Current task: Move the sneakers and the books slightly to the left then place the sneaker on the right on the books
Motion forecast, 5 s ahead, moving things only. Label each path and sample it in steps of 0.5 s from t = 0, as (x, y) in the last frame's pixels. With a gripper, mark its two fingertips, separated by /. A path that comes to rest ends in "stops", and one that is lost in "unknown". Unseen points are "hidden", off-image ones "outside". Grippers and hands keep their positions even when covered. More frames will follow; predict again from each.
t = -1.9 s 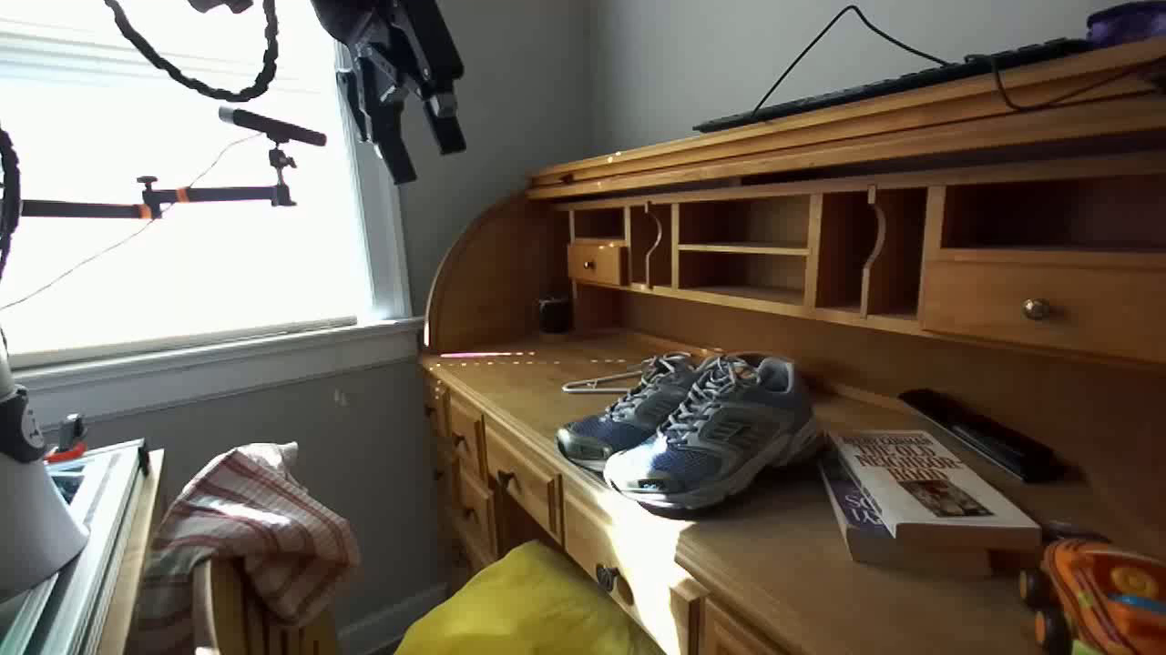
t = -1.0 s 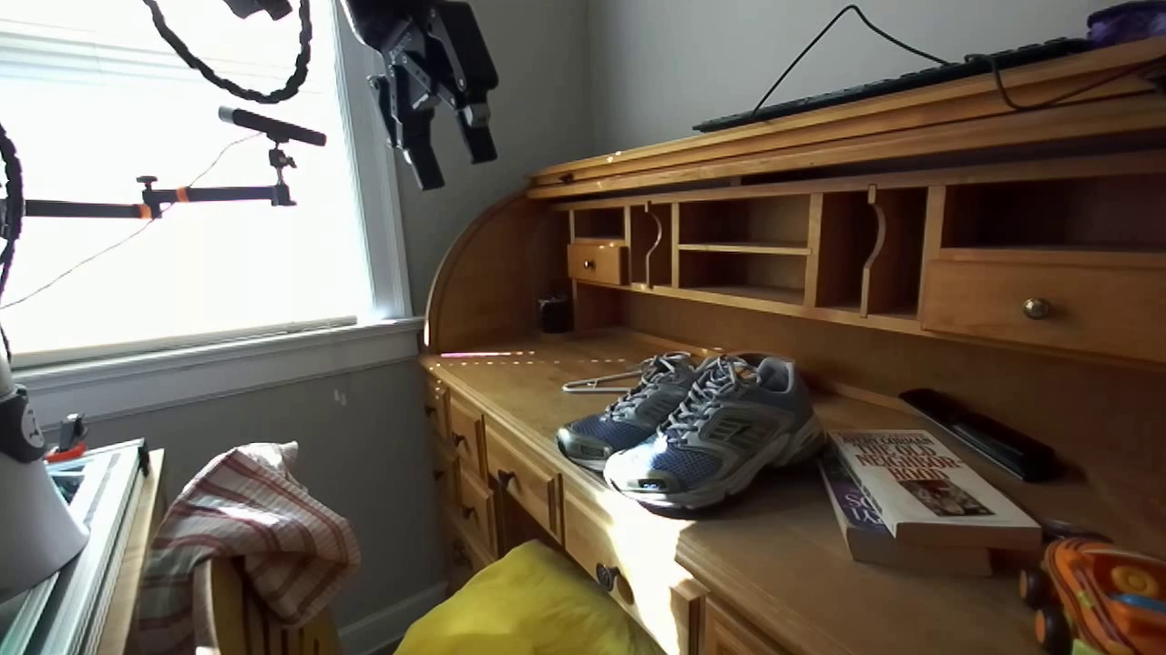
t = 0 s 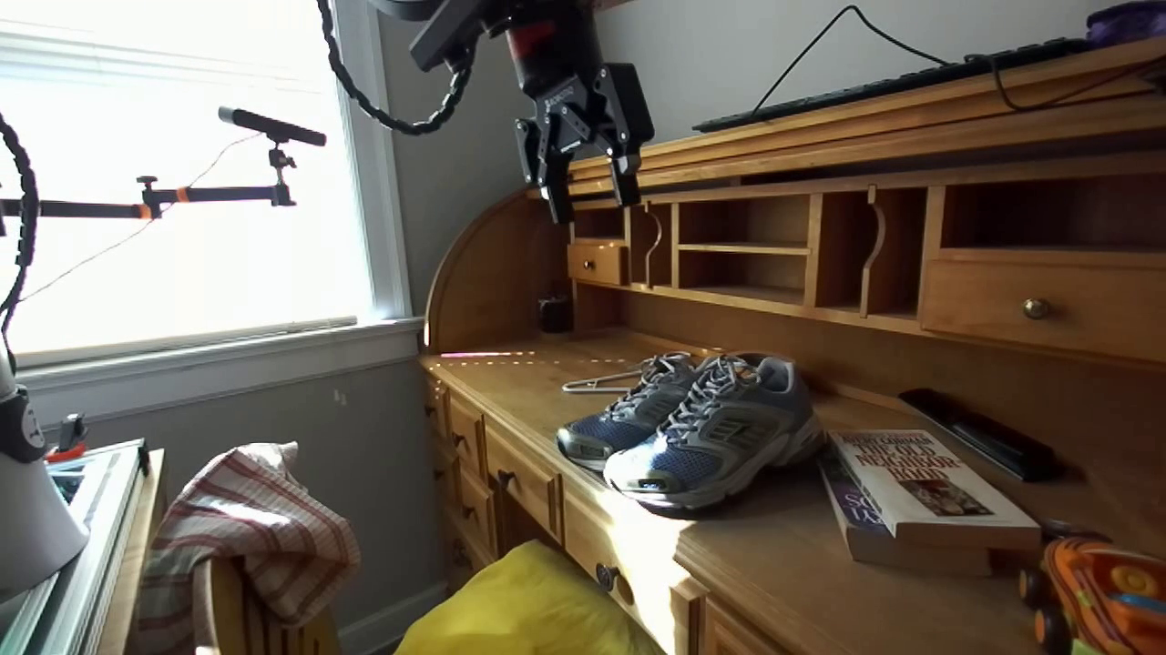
grey and blue sneaker: (716, 438) (716, 438) (716, 438) (716, 438) (716, 438) (716, 438) (716, 438) (716, 438) (714, 438) (701, 433) (675, 419)
grey and blue sneaker: (643, 415) (643, 415) (643, 415) (643, 415) (643, 415) (643, 415) (643, 415) (643, 415) (642, 415) (630, 414) (606, 405)
gripper: (631, 208)/(570, 225) (651, 218)/(589, 234) (680, 224)/(619, 238) (717, 258)/(657, 262) (744, 289)/(681, 292) (754, 322)/(689, 324) (762, 349)/(697, 349) (770, 362)/(707, 359) (755, 385)/(706, 378) (717, 400)/(703, 396) (678, 382)/(669, 379)

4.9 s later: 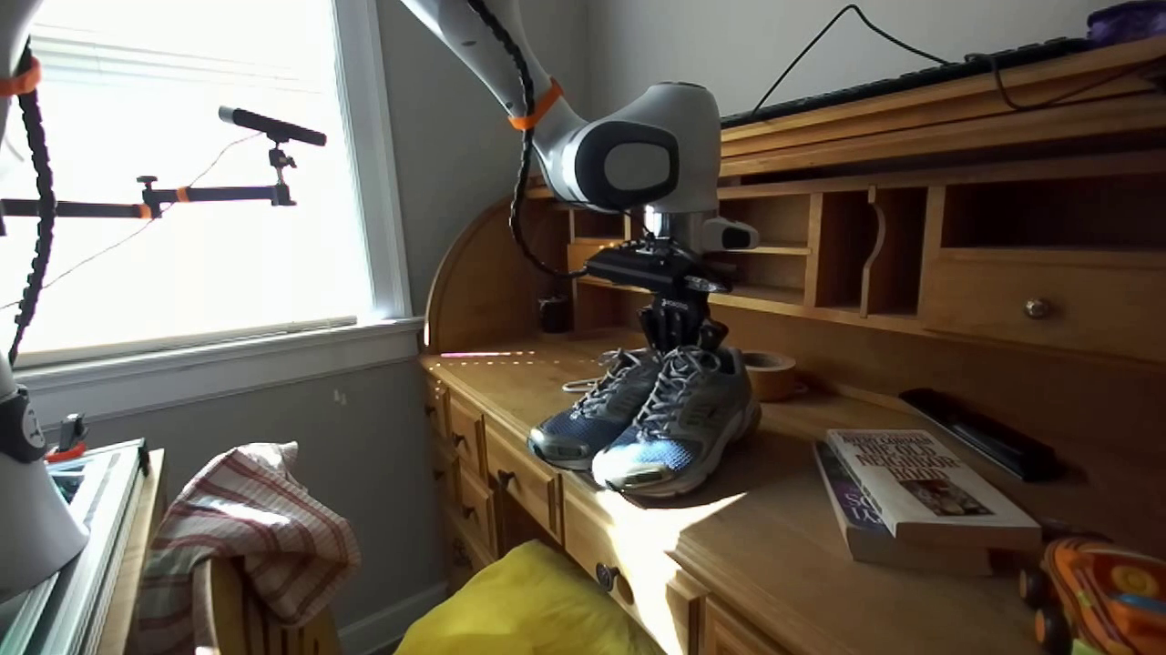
grey and blue sneaker: (680, 426) (665, 402) stops
grey and blue sneaker: (609, 411) (599, 389) stops
gripper: (684, 387)/(676, 384) (669, 367)/(661, 363) (665, 348)/(645, 340) (713, 322)/(672, 308) (777, 326)/(729, 312) (841, 341)/(783, 323) (875, 356)/(831, 343) (887, 346)/(819, 329) (930, 371)/(856, 349) (974, 418)/(910, 397) (982, 434)/(966, 428)

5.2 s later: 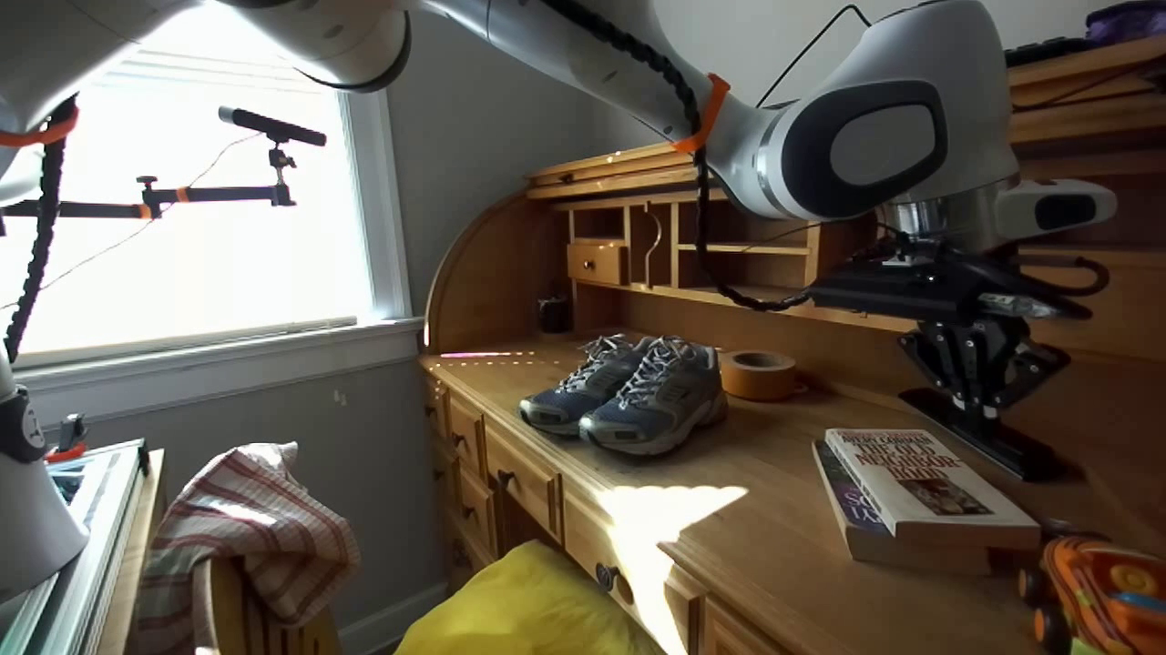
white paperback book: (925, 486) (925, 486) (925, 486) (899, 483) (856, 477) (838, 475) (836, 475) (813, 467) (782, 454) (766, 446) (762, 444)
purple paperback book: (895, 509) (895, 509) (895, 509) (887, 509) (876, 508) (871, 508) (869, 508) (843, 501) (804, 488) (781, 478) (774, 475)
gripper: (989, 437)/(988, 437) (1000, 457)/(999, 456) (1002, 473)/(1001, 472) (976, 492)/(976, 492) (924, 495)/(924, 495) (926, 485)/(926, 484) (952, 501)/(952, 500) (922, 526)/(922, 526) (875, 516)/(875, 516) (826, 508)/(826, 507) (865, 476)/(861, 460)

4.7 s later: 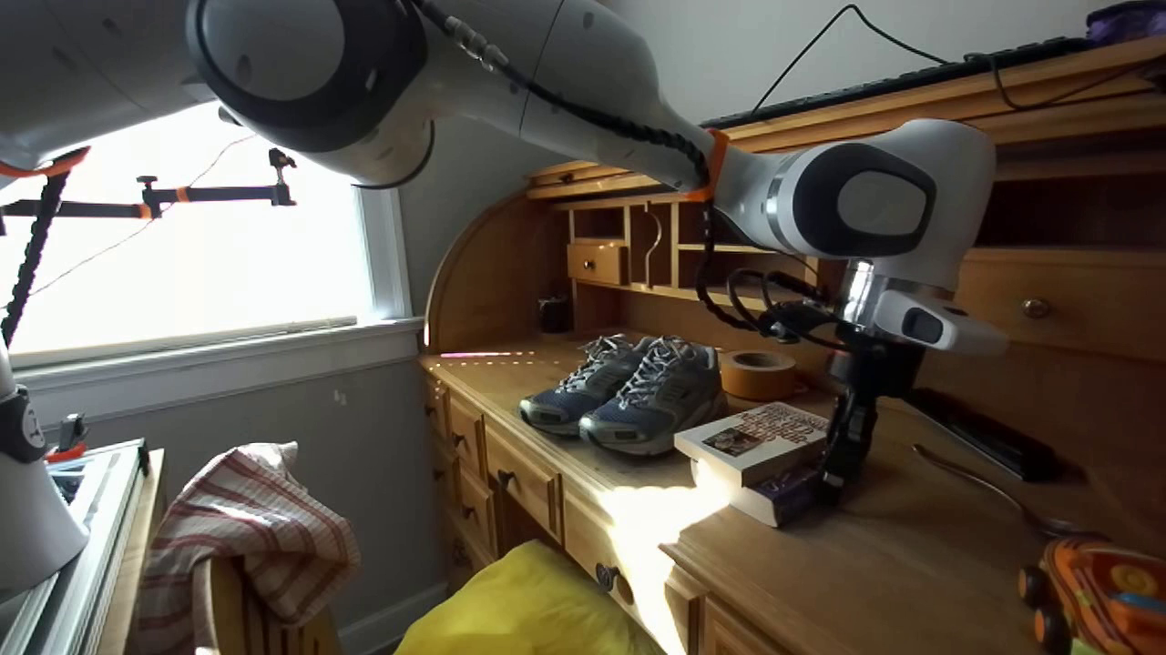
grey and blue sneaker: (656, 402) (656, 402) (656, 402) (656, 402) (656, 402) (656, 402) (655, 404) (654, 407) (660, 403) (661, 387) (669, 382)
gripper: (827, 506)/(827, 504) (880, 450)/(867, 428) (879, 384)/(830, 361) (833, 365)/(779, 346) (802, 366)/(749, 348) (754, 372)/(706, 356) (733, 386)/(691, 372) (713, 388)/(699, 383) (715, 378)/(711, 377) (715, 361)/(711, 359) (723, 356)/(718, 354)

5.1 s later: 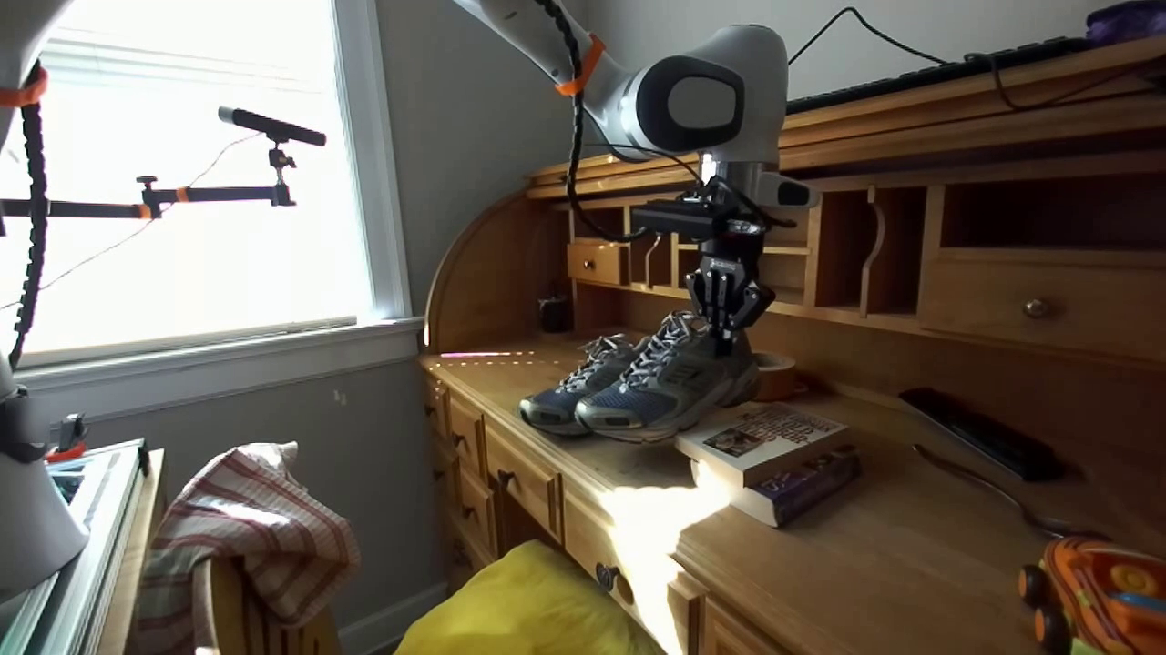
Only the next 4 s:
grey and blue sneaker: (670, 382) (678, 384) (694, 373) (709, 379) (719, 388) (728, 397) stops
gripper: (724, 356)/(720, 355) (733, 359)/(729, 357) (749, 340)/(744, 338) (770, 342)/(765, 341) (785, 352)/(779, 351) (809, 359)/(780, 350) (833, 332)/(768, 316) (810, 323)/(750, 306) (785, 320)/(728, 304)

